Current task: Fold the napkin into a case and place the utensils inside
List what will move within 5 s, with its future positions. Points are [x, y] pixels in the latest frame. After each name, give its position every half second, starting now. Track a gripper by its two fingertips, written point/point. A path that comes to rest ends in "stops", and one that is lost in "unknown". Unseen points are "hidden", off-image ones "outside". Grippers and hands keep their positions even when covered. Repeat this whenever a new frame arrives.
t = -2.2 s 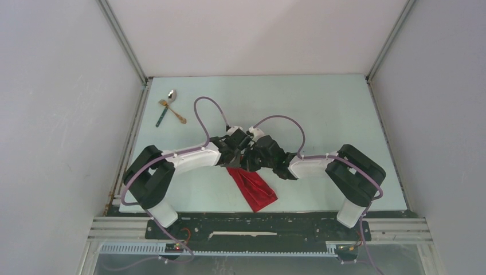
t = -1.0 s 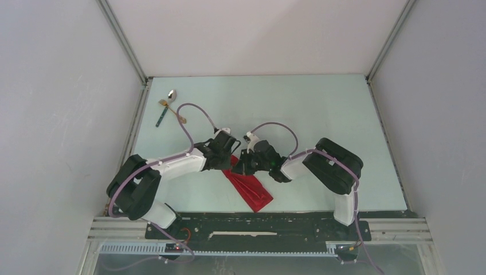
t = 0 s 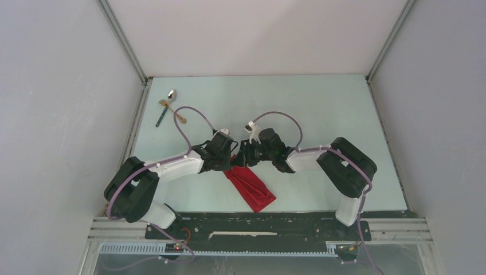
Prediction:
robot's right gripper: [232, 163]/[235, 161] [231, 168]/[231, 168] [228, 170]/[231, 169] [232, 165]/[234, 165] [225, 170]/[225, 170] [231, 170]/[233, 170] [226, 164]/[226, 164] [220, 169]/[220, 169] [227, 173]/[230, 173] [235, 168]/[237, 168] [223, 171]/[223, 171]

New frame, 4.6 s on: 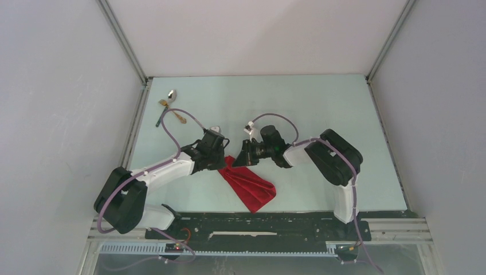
red cloth napkin: [248, 185] [243, 185] [241, 184] stops
robot's left gripper: [224, 165]/[224, 165] [224, 165]/[224, 165] [223, 162]/[223, 162] [223, 162]/[223, 162] [221, 161]/[224, 161] [213, 154]/[213, 154] [219, 162]/[219, 162] [220, 163]/[220, 163] [220, 163]/[220, 163] [220, 163]/[220, 163] [213, 168]/[218, 166]
robot's right gripper: [232, 166]/[233, 165] [221, 171]/[221, 171] [221, 167]/[221, 167] [222, 164]/[222, 164] [218, 164]/[218, 164] [218, 165]/[218, 165] [221, 167]/[221, 167] [227, 166]/[234, 162] [241, 185]/[246, 177] [245, 184]/[247, 181] [246, 183]/[246, 183]

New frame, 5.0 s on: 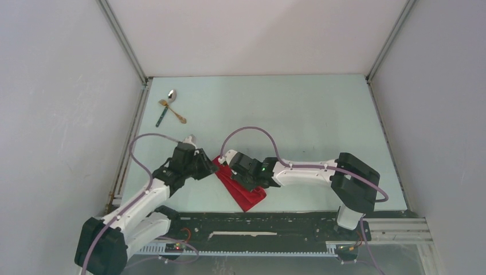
red cloth napkin: [239, 183] [235, 184] [234, 184] [233, 185] [235, 184] [237, 184] [237, 184] [239, 183] [241, 181] [248, 178] [258, 173]
robot's left gripper: [214, 171]/[218, 169] [229, 191]/[229, 191] [230, 191]/[230, 191] [220, 185]/[220, 184] [227, 175]/[227, 175] [227, 174]/[227, 174] [227, 174]/[227, 174] [220, 174]/[221, 174] [200, 148]/[205, 146] [207, 155]/[212, 153] [242, 156]/[244, 155]
robot's right gripper: [246, 183]/[246, 183] [241, 187]/[241, 187] [234, 192]/[234, 192] [233, 193]/[233, 193] [234, 193]/[235, 192] [224, 196]/[233, 183] [226, 196]/[235, 185] [233, 186]/[233, 186] [235, 182]/[235, 182] [253, 175]/[253, 175] [266, 157]/[273, 159]

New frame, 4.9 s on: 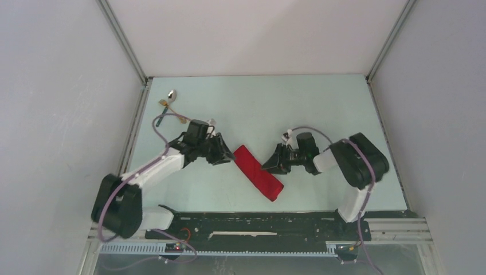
red cloth napkin: [258, 173] [257, 174] [257, 173] [255, 173] [254, 166] [253, 156] [252, 154] [234, 135] [223, 123] [217, 115] [213, 110]
robot's left gripper: [230, 160]/[235, 158] [251, 151]/[251, 151] [245, 151]/[248, 149] [241, 160]/[245, 158] [228, 154]/[236, 151] [240, 153]/[253, 157] [248, 154]/[258, 162] [227, 138]/[238, 140] [218, 118]/[227, 116] [210, 111]/[218, 106] [210, 109]/[220, 102]
robot's right gripper: [262, 167]/[266, 170] [261, 180]/[268, 179] [268, 186]/[277, 185] [267, 197]/[275, 196] [272, 160]/[282, 159] [293, 126]/[304, 129] [306, 145]/[317, 149] [300, 148]/[311, 151] [299, 149]/[309, 152] stops

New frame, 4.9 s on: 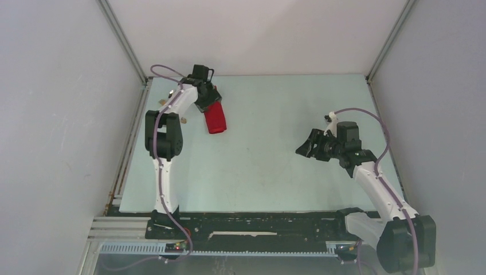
gold fork: [172, 111] [172, 111] [172, 111] [172, 111] [172, 111] [173, 113] [193, 104] [216, 96] [226, 99] [236, 102] [239, 109]
robot's left gripper: [209, 110]/[220, 103] [217, 123]/[226, 115] [199, 114]/[209, 105] [169, 113]/[175, 103] [171, 116]/[175, 107] [171, 113]/[171, 113] [180, 108]/[180, 108] [242, 103]/[242, 103] [245, 105]/[245, 105] [237, 110]/[241, 109] [225, 107]/[236, 103]
robot's right gripper: [297, 151]/[307, 153] [292, 154]/[303, 155] [290, 157]/[300, 158] [286, 160]/[297, 160] [286, 160]/[297, 160] [285, 160]/[296, 160] [267, 159]/[277, 158] [242, 128]/[240, 133] [245, 129]/[243, 129] [245, 130]/[245, 130] [244, 138]/[244, 138]

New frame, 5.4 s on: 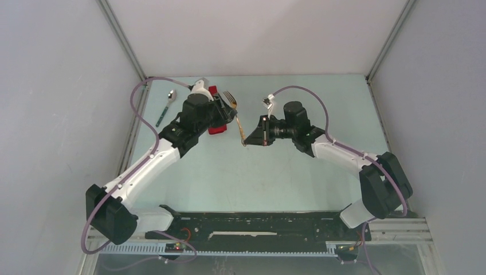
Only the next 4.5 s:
gold fork: [236, 117] [235, 119] [234, 119] [222, 104] [208, 86] [205, 90] [207, 97] [208, 102] [209, 105] hidden
robot's left gripper: [228, 114]/[236, 111] [233, 114]/[237, 113] [233, 112]/[233, 112] [209, 86]/[209, 86] [205, 71]/[205, 71] [202, 84]/[202, 84] [206, 90]/[206, 90] [207, 98]/[207, 98] [209, 104]/[209, 104] [208, 106]/[208, 106]
robot's right gripper: [244, 142]/[244, 142] [244, 143]/[244, 143] [243, 143]/[243, 143] [258, 146]/[262, 145] [268, 154]/[272, 154] [269, 153]/[271, 153] [268, 153]/[270, 153] [268, 156]/[269, 156] stops

